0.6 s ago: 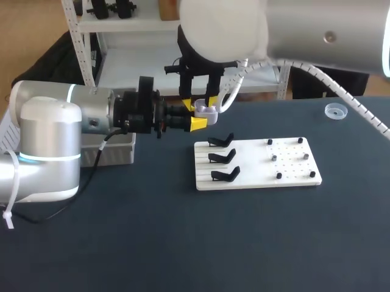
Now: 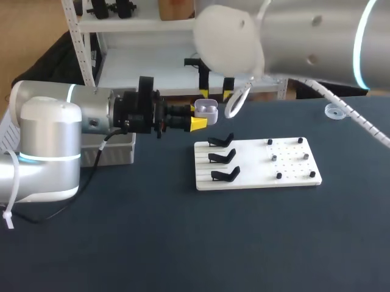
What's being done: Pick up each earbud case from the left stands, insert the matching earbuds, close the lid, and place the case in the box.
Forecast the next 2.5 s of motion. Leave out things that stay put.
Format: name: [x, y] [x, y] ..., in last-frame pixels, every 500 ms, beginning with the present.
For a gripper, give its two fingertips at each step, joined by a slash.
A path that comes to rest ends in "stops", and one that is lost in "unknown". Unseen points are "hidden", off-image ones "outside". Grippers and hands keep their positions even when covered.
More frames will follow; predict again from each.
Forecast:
purple earbud case: [206, 113] [206, 113] [206, 114] [197, 104] [151, 95] [110, 92]
robot's left gripper: [206, 116]/[206, 121] [206, 116]/[206, 121] [206, 116]/[206, 121] [205, 112]/[206, 118] [149, 88]/[150, 94] [92, 99]/[94, 105]
robot's right gripper: [210, 96]/[224, 97] [209, 98]/[223, 99] [209, 102]/[224, 103] [220, 81]/[243, 86] [242, 106]/[278, 120] [254, 123]/[291, 138]

